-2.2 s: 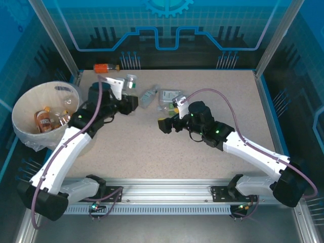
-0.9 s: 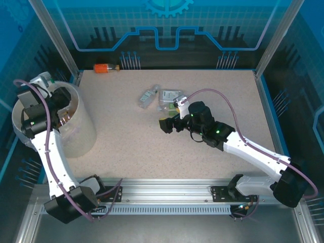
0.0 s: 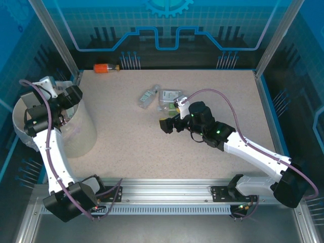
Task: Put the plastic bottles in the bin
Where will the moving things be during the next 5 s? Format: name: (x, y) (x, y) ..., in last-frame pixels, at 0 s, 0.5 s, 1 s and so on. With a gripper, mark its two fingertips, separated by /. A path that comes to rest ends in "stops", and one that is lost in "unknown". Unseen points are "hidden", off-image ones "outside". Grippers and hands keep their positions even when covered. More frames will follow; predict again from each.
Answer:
green-label bottle: (172, 109) (172, 109) (172, 109) (172, 109) (172, 109) (172, 109) (172, 109) (170, 112) (170, 113) (171, 114) (179, 115)
left gripper: (78, 88)/(54, 89) (72, 88)/(50, 89) (84, 83)/(62, 86) (96, 77)/(74, 83) (127, 86)/(107, 89) (136, 92)/(118, 94) (136, 93)/(119, 95) (135, 94)/(118, 96) (135, 94)/(118, 96) (136, 93)/(120, 95) (146, 95)/(130, 98)
right gripper: (160, 121)/(177, 110) (160, 121)/(177, 110) (163, 121)/(179, 110) (165, 120)/(182, 109) (177, 117)/(189, 108) (176, 118)/(184, 105) (173, 116)/(179, 104) (172, 122)/(176, 108) (173, 121)/(177, 109) (175, 124)/(179, 112) (179, 125)/(186, 114)

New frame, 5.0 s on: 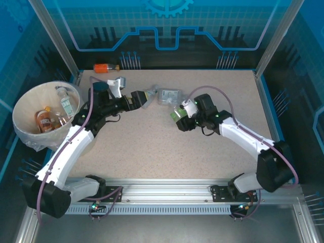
green-label bottle: (179, 115) (172, 118) (169, 118) (166, 117) (160, 114) (153, 111) (123, 96) (93, 84) hidden hidden hidden
left gripper: (146, 95)/(130, 98) (167, 103)/(152, 104) (167, 103)/(153, 104) (167, 103)/(154, 105) (162, 104)/(151, 104) (156, 104)/(146, 102) (129, 92)/(116, 90) (90, 83)/(74, 82) (70, 87)/(53, 85) (63, 90)/(44, 87) (56, 93)/(34, 89)
right gripper: (179, 125)/(186, 114) (171, 132)/(181, 120) (168, 130)/(178, 120) (165, 129)/(175, 119) (162, 129)/(173, 117) (159, 130)/(171, 115) (159, 126)/(174, 111) (161, 120)/(176, 107) (161, 119)/(177, 107) stops

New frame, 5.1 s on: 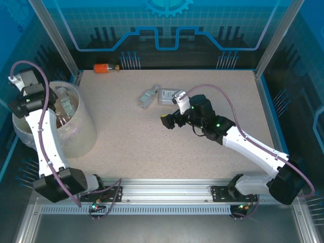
square clear bottle: (171, 97) (171, 97) (171, 97) (170, 96) (169, 96) (169, 98) (165, 106) (158, 112) (153, 115) (150, 110) (146, 106)
left gripper: (54, 94)/(32, 90) (94, 87)/(75, 87) (125, 83)/(109, 86) (127, 86)/(110, 89) (129, 88)/(112, 91) (133, 90)/(117, 93) (141, 95)/(125, 98) (149, 101)/(134, 104) (155, 105)/(143, 107) (151, 103)/(139, 103) (146, 100)/(136, 99)
right gripper: (162, 117)/(178, 105) (169, 111)/(180, 98) (175, 106)/(182, 92) (176, 105)/(181, 91) (175, 104)/(179, 91) (175, 108)/(179, 95) (169, 117)/(175, 106) (160, 124)/(168, 112) (151, 126)/(161, 114) (152, 127)/(164, 113) (153, 129)/(166, 112)

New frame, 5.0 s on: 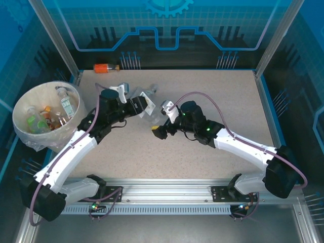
square clear bottle: (146, 106) (112, 88) (78, 76) (47, 90) (37, 99) (40, 103) stops
left gripper: (146, 100)/(136, 99) (115, 84)/(103, 85) (83, 73)/(69, 77) (44, 84)/(35, 91) (28, 87)/(15, 97) (33, 84)/(12, 95) (66, 74)/(45, 79) (121, 70)/(104, 75) (148, 81)/(133, 81) (159, 88)/(145, 86) (159, 92)/(144, 90)
right gripper: (153, 129)/(166, 112) (158, 123)/(172, 109) (163, 118)/(178, 106) (165, 118)/(180, 106) (167, 117)/(181, 105) (168, 116)/(183, 104) (171, 113)/(186, 103) (180, 108)/(195, 103) (185, 108)/(200, 104) (190, 109)/(206, 105) (194, 110)/(210, 107)

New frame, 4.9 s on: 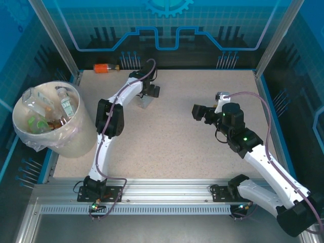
small clear bottle with green neck band: (148, 97) (145, 98) (142, 99) (132, 81) (96, 79) (58, 88) (58, 103) (57, 118) hidden (53, 120) (53, 120)
left gripper: (159, 92)/(145, 90) (156, 95)/(142, 93) (152, 99)/(139, 96) (142, 86)/(127, 84) (110, 83)/(94, 82) (73, 85)/(56, 89) (61, 91)/(46, 99) (49, 97)/(35, 109) (72, 81)/(53, 88) (117, 67)/(99, 71) (151, 62)/(135, 63)
right gripper: (193, 109)/(210, 106) (194, 113)/(211, 110) (195, 117)/(213, 114) (192, 117)/(209, 114) (190, 112)/(206, 109) (187, 109)/(203, 106) (184, 107)/(201, 103) (181, 104)/(198, 100) (182, 106)/(198, 102) (181, 104)/(197, 101) (177, 98)/(193, 95)

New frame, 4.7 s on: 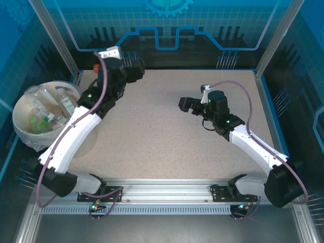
clear bottle with white label: (66, 103) (66, 103) (64, 103) (61, 103) (59, 104) (58, 104) (58, 104) (59, 104) stops
green-label bottle: (38, 123) (38, 123) (36, 123) (34, 124) stops
small clear bottle with green neck band: (53, 120) (53, 120) (51, 121) (49, 121) (47, 121) (46, 121) (46, 121) (47, 121) stops
orange-label bottle: (105, 68) (105, 68) (105, 68) (105, 68) (105, 68) (112, 68) (122, 69) (136, 72) (151, 75) (158, 76) (161, 75)
white bin with plastic liner: (54, 119) (54, 119) (51, 119) (49, 119) (47, 119) (46, 119) (46, 119) (47, 119) stops
left gripper: (141, 61)/(125, 66) (157, 62)/(143, 61) (140, 62)/(126, 61) (122, 62)/(109, 61) (105, 62)/(92, 60) (109, 61)/(96, 60) (118, 63)/(106, 62) (134, 68)/(123, 66) (150, 73)/(140, 71) (162, 78)/(152, 74) (164, 80)/(155, 75)
right gripper: (180, 102)/(196, 100) (176, 95)/(191, 92) (174, 94)/(189, 91) (172, 93)/(187, 91) (170, 92)/(184, 90) (169, 93)/(183, 91) (169, 95)/(183, 92) (171, 96)/(185, 93) (173, 97)/(187, 94) (175, 95)/(189, 92) (174, 87)/(186, 84)

